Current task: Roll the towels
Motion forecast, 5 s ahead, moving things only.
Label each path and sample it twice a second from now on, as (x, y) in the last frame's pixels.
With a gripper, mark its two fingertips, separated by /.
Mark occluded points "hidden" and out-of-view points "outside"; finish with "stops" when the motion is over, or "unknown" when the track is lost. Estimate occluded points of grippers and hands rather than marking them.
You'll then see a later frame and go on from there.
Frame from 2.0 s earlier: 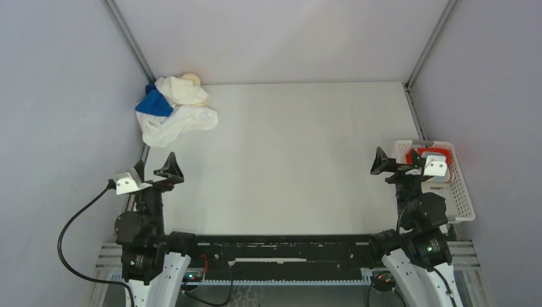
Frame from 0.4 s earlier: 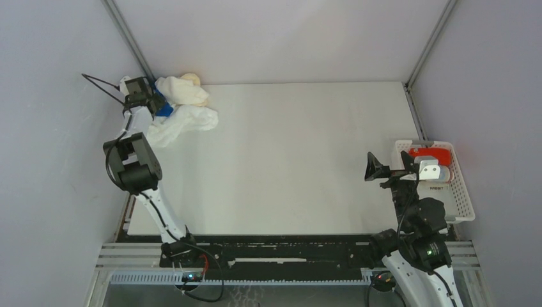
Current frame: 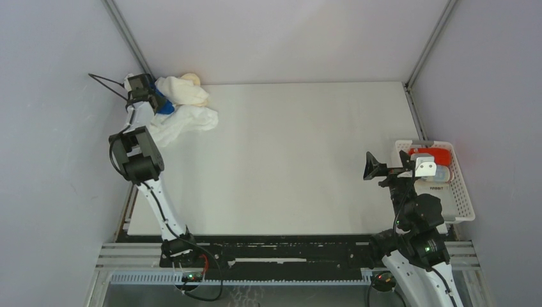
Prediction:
blue towel: (157, 101) (180, 108) (201, 114) (197, 113) (196, 113) (196, 113) (195, 114) (187, 74) (220, 99) (291, 141) (269, 172)
robot's left gripper: (159, 106)/(162, 102) (151, 70)/(152, 69) (186, 85)/(204, 81) (207, 127)/(223, 120) (213, 127)/(229, 123) (224, 129)/(238, 128) (230, 134)/(230, 134) (204, 61)/(204, 61) (221, 45)/(221, 45) (295, 71)/(295, 71) (217, 130)/(238, 136)

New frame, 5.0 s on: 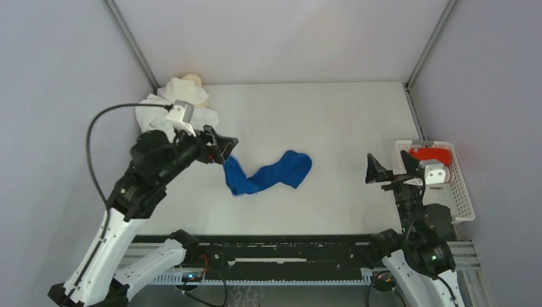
blue towel: (268, 173) (253, 187) (253, 187) (253, 187) (249, 173) (238, 134) (234, 107) (214, 169) (227, 151) (233, 120) (228, 132)
robot's left gripper: (216, 132)/(238, 137) (208, 172)/(229, 169) (204, 189)/(220, 182) (200, 200)/(208, 195) (207, 202)/(207, 202) (206, 109)/(206, 109) (214, 70)/(214, 70) (199, 137)/(199, 137) (218, 109)/(218, 109) (204, 62)/(204, 62) (202, 67)/(202, 67)
robot's right gripper: (369, 153)/(400, 150) (322, 156)/(344, 150) (290, 172)/(307, 165) (287, 172)/(303, 165) (287, 171)/(303, 164) (295, 160)/(313, 153) (312, 148)/(334, 141) (292, 162)/(310, 154) (275, 172)/(291, 161) (268, 159)/(282, 143) (253, 169)/(266, 152)

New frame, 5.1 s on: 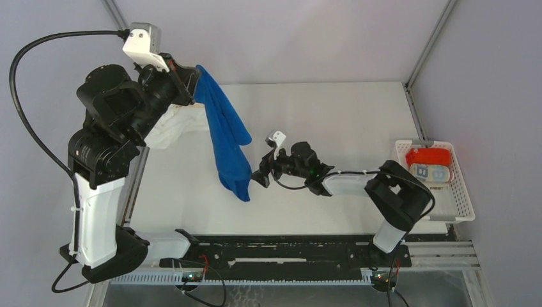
blue towel: (226, 135) (222, 136) (225, 133) (252, 121) (271, 160) (277, 184) stops
robot's left gripper: (199, 68)/(199, 68) (191, 70)/(191, 70) (176, 72)/(176, 72) (182, 76)/(182, 76) (205, 147)/(205, 147) (199, 183)/(214, 175) (249, 169)/(268, 169) (270, 172)/(287, 175) (269, 173)/(275, 174) (272, 174)/(276, 175) (274, 177)/(278, 178)
robot's right gripper: (249, 176)/(261, 159) (240, 180)/(251, 163) (250, 163)/(251, 162) (298, 112)/(299, 111) (319, 159)/(319, 159) (307, 205)/(317, 200) (317, 182)/(332, 179) stops

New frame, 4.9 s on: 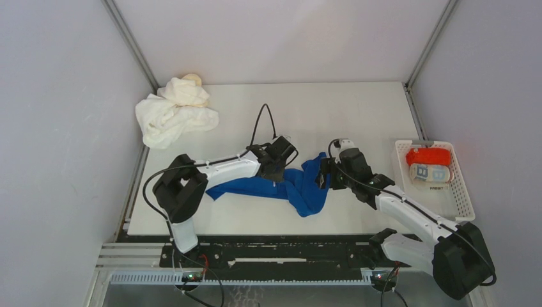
blue towel: (279, 186) (279, 186) (268, 179) (262, 186) (260, 184) (255, 181) (245, 147) (257, 149) (250, 155) stops
robot's left gripper: (274, 177)/(278, 178) (273, 174)/(273, 174) (214, 139)/(214, 139) (207, 165)/(207, 165) (197, 166)/(197, 166) (192, 164)/(192, 164) (174, 135)/(174, 135) (178, 147)/(178, 147) stops
robot's right gripper: (316, 180)/(332, 178) (317, 179)/(334, 178) (317, 175)/(333, 175) (295, 168)/(310, 166) (280, 164)/(292, 162) (274, 156)/(279, 155) (300, 122)/(300, 122) (329, 158)/(340, 160) (321, 147)/(335, 147) (324, 155)/(333, 155) (322, 154)/(326, 154)

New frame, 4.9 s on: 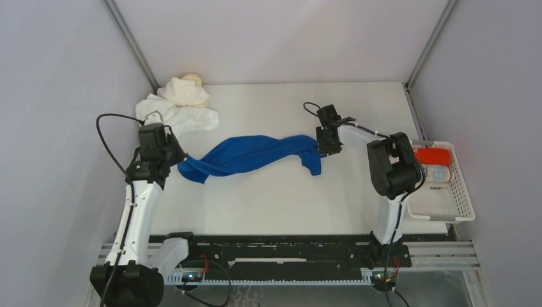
blue towel: (250, 155) (252, 156) (247, 116) (258, 136) (271, 157) (278, 163) (279, 163) stops
robot's left gripper: (180, 151)/(180, 151) (177, 148)/(177, 148) (145, 94)/(145, 94) (135, 139)/(135, 139) (185, 148)/(185, 148) (198, 136)/(198, 136) (196, 133)/(196, 133) (194, 137)/(194, 137) (194, 132)/(197, 130) (197, 150)/(209, 142) (206, 183)/(217, 174)
robot's right gripper: (322, 154)/(328, 154) (333, 149)/(334, 149) (371, 90)/(371, 90) (399, 124)/(399, 124) (364, 139)/(364, 139) (357, 127)/(358, 127) (362, 129)/(362, 129) (368, 129)/(368, 129) (361, 118)/(364, 118) (353, 138)/(364, 140) (353, 171)/(365, 177)

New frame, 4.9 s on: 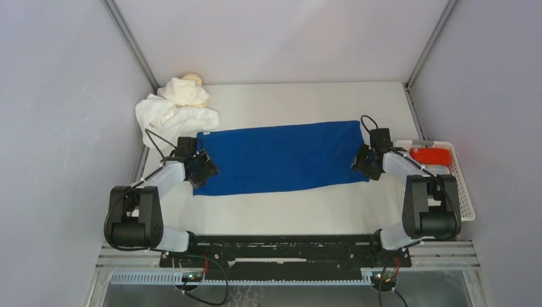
blue towel: (282, 159) (279, 169) (278, 173) (278, 172) (278, 172) (278, 172) (277, 171) (277, 171) (277, 171) (278, 169) (279, 161)
robot's left gripper: (206, 182)/(218, 174) (197, 194)/(207, 183) (184, 174)/(199, 160) (182, 148)/(192, 142) (185, 150)/(194, 146) (192, 148)/(192, 148) (192, 148)/(192, 148) (192, 148)/(192, 148) (192, 148)/(192, 148) (191, 147)/(191, 147) (189, 131)/(189, 131)
robot's right gripper: (352, 170)/(365, 176) (356, 181)/(367, 190) (353, 161)/(367, 170) (353, 140)/(366, 144) (353, 138)/(367, 141) (354, 136)/(366, 137) (350, 135)/(359, 134) (349, 133)/(357, 132) (350, 135)/(357, 134) (353, 131)/(354, 131) (358, 122)/(358, 122)

